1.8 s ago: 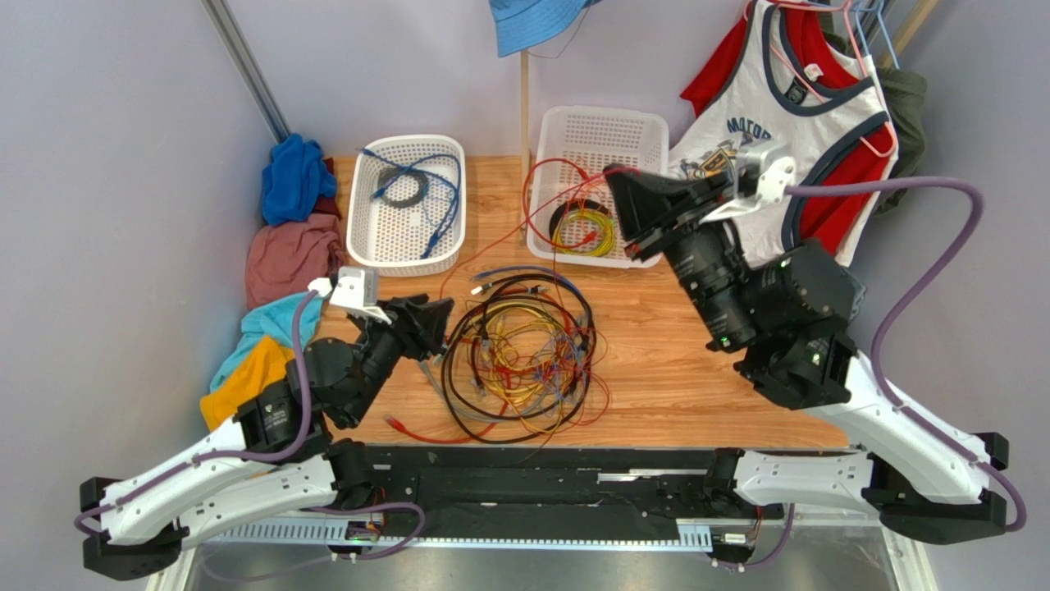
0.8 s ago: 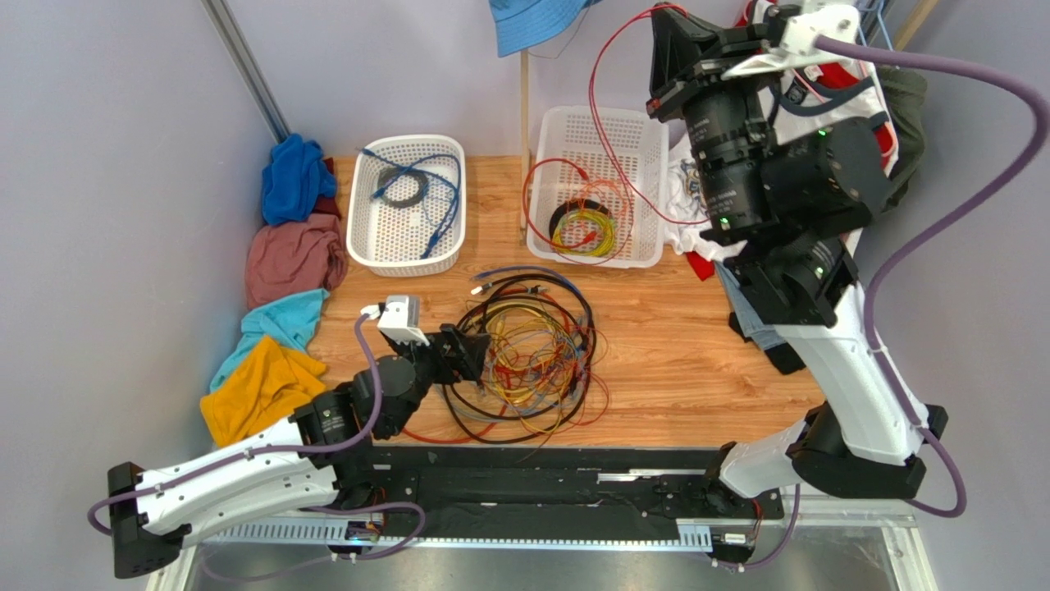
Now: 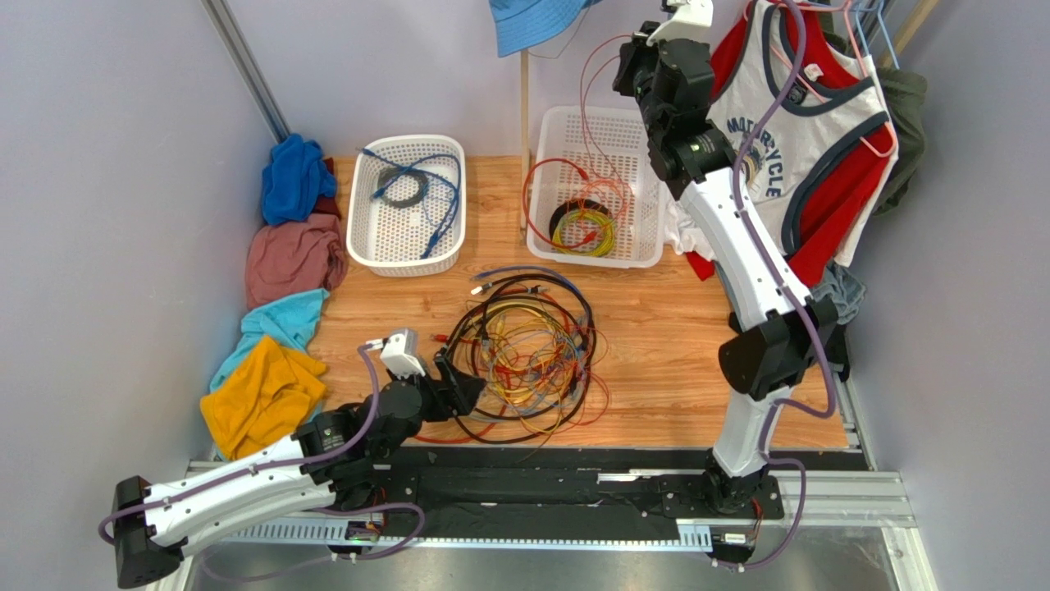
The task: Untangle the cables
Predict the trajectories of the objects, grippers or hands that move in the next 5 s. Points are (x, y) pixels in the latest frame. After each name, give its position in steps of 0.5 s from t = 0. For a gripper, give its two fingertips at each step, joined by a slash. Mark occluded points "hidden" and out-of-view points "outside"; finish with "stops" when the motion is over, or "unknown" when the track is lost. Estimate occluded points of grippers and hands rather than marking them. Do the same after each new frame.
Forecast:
thin red wire: (604, 131) (601, 176) (598, 190) stops
thin red wire: (558, 371) (558, 371) (558, 371) (558, 371) (558, 371) (571, 350) (599, 311) (565, 328) (570, 326) (571, 326) (574, 312)
robot's left gripper: (451, 383)/(483, 379) (448, 388)/(481, 384) (435, 356)/(472, 351) (409, 339)/(451, 331) (417, 349)/(457, 343) (415, 343)/(451, 337) (454, 317)/(492, 325) (428, 317)/(463, 325) (494, 331)/(531, 348) (523, 341)/(557, 360) (528, 346)/(528, 346)
robot's right gripper: (631, 46)/(631, 46) (600, 118)/(626, 124) (599, 140)/(633, 152) (552, 317)/(586, 316) (561, 336)/(571, 335) (556, 206)/(556, 206) (584, 174)/(584, 174) (552, 250)/(552, 250) (552, 250)/(552, 250) (556, 254)/(556, 254) (574, 245)/(574, 245)

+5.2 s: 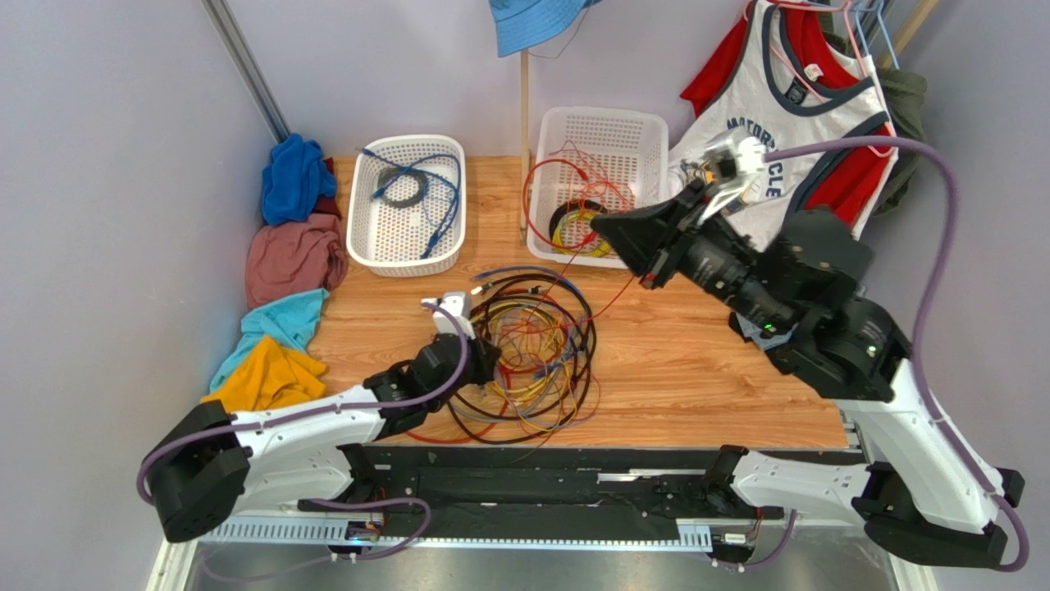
thin red wire: (576, 305) (638, 270) (666, 254) (626, 274) (587, 285) (580, 298) (589, 305) (571, 285) (568, 296) (567, 307) (568, 312)
robot's left gripper: (499, 349)/(499, 349) (462, 371)/(462, 371) (453, 368)/(472, 363) (437, 306)/(470, 312) (524, 321)/(544, 346) (566, 316)/(583, 345) (578, 317)/(578, 317) (492, 176)/(492, 176) (545, 223)/(545, 223) (546, 231)/(546, 231) (543, 218)/(543, 218)
robot's right gripper: (598, 216)/(598, 216) (699, 137)/(699, 137) (738, 139)/(738, 139) (640, 164)/(640, 164) (580, 189)/(580, 189) (563, 212)/(563, 212) (592, 227)/(592, 227) (604, 258)/(604, 258) (579, 276)/(579, 276) (553, 312)/(568, 297) (552, 324)/(567, 306)

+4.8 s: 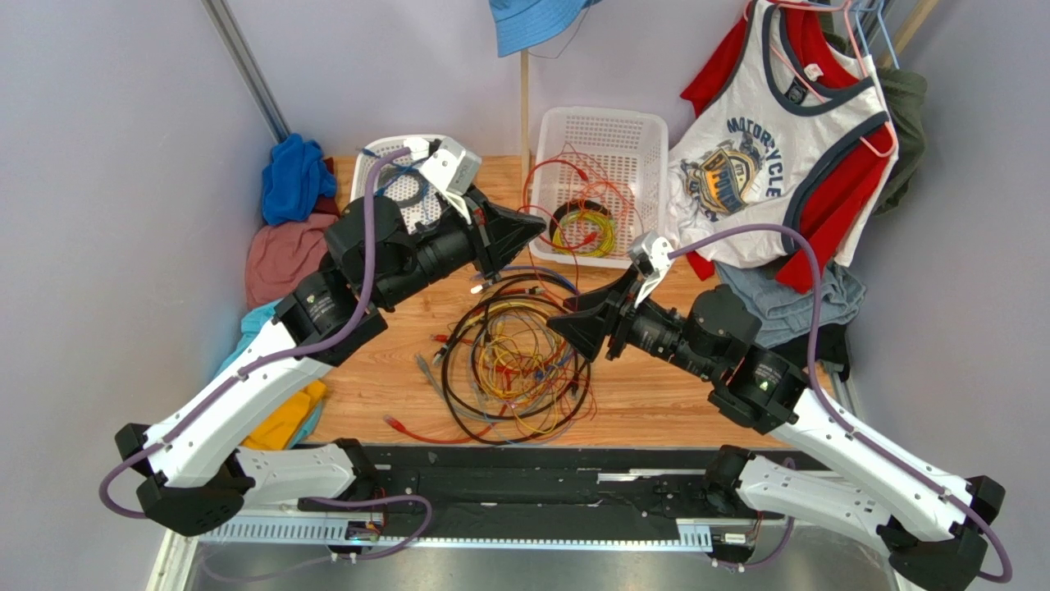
thin red wire: (568, 312) (568, 312) (598, 215) (625, 136) (602, 124) (598, 177) (600, 192) stops
robot's left gripper: (545, 223)/(545, 223) (545, 221)/(545, 221) (464, 264)/(508, 275) (439, 345)/(476, 340) (455, 374)/(487, 368) (450, 368)/(481, 362) (401, 315)/(440, 306) (402, 323)/(448, 315) (416, 342)/(457, 336) stops
robot's right gripper: (549, 319)/(563, 302) (543, 314)/(548, 308) (576, 217)/(576, 217) (629, 78)/(629, 78) (600, 60)/(600, 60) (584, 131)/(615, 136) (575, 150)/(610, 154) (547, 329)/(572, 323) (552, 356)/(573, 351) (544, 340)/(562, 336) (569, 295)/(591, 294)

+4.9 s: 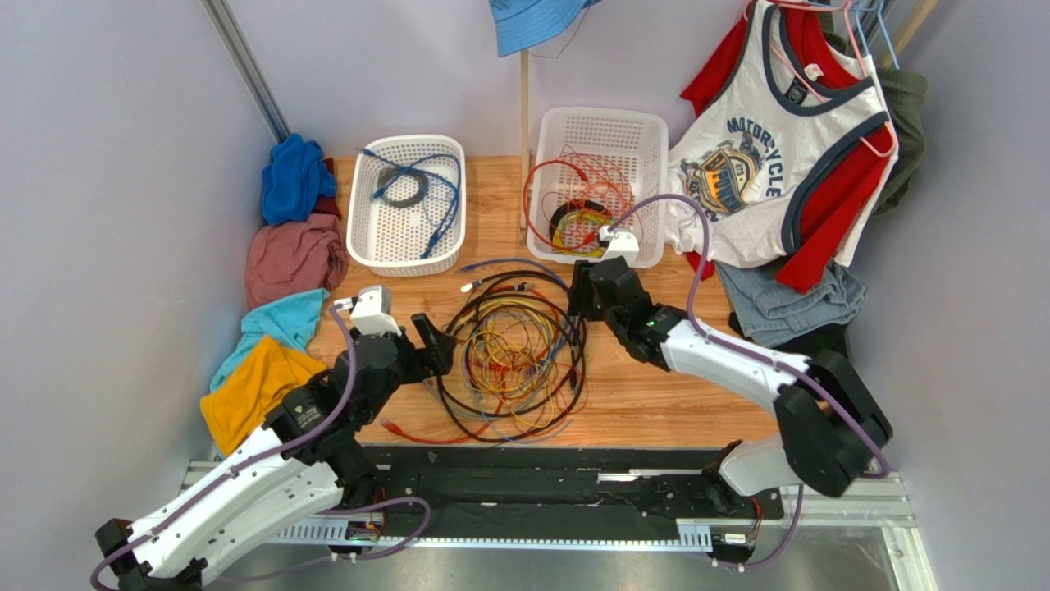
robot's left gripper: (413, 344)/(453, 338) (413, 348)/(453, 342) (417, 353)/(455, 347) (415, 353)/(454, 346) (394, 340)/(432, 330) (388, 340)/(427, 330) (397, 342)/(437, 332) (401, 344)/(440, 335) (405, 343)/(444, 335) (411, 345)/(451, 337) (413, 346)/(453, 339)
robot's right gripper: (570, 293)/(594, 293) (566, 300)/(585, 300) (575, 306)/(575, 306) (556, 277)/(556, 277) (508, 346)/(508, 346) (525, 326)/(551, 316) (584, 307)/(604, 307) (573, 308)/(593, 308) (577, 303)/(599, 304) (587, 293)/(607, 294) (581, 306)/(601, 306)

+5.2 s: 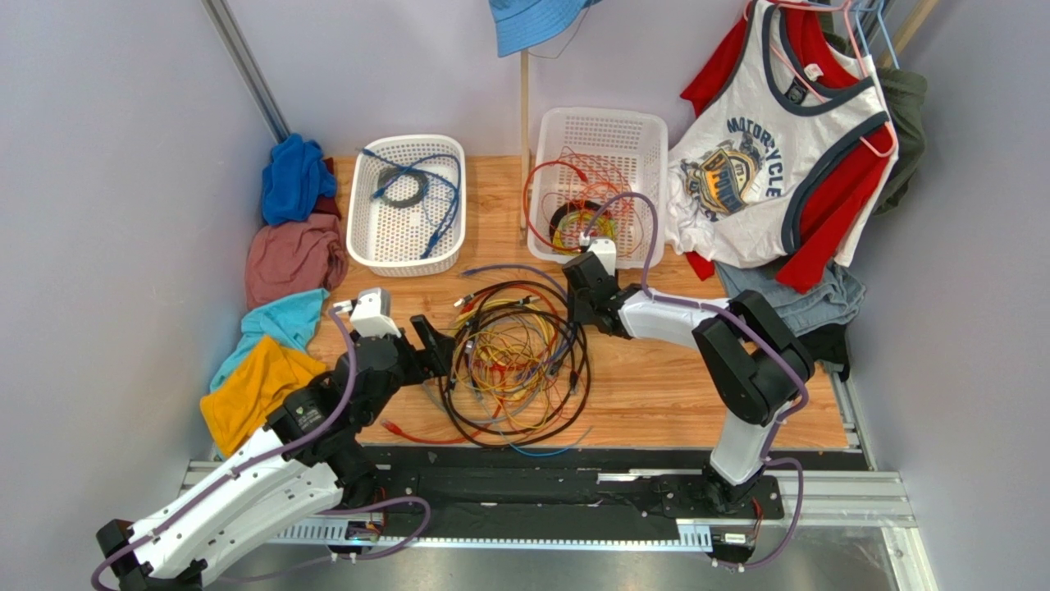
blue network cable: (538, 310) (533, 314) (532, 314) (541, 314) (527, 306) (528, 340) (528, 341) (516, 331) (449, 258) (386, 157) (410, 192)
robot's left gripper: (414, 346)/(453, 339) (412, 349)/(451, 342) (411, 353)/(449, 345) (408, 353)/(446, 345) (421, 322)/(461, 318) (490, 303)/(523, 306) (512, 309)/(540, 309) (518, 308)/(520, 308) (483, 238)/(483, 238) (423, 137)/(423, 137) (423, 148)/(436, 145)
robot's right gripper: (578, 308)/(597, 308) (569, 308)/(590, 307) (564, 307)/(574, 306) (578, 307)/(578, 306) (564, 307)/(565, 306) (544, 334)/(544, 334) (536, 337)/(537, 336) (529, 337)/(529, 337) (556, 333)/(574, 325) (581, 348)/(594, 343) (580, 358)/(592, 353)

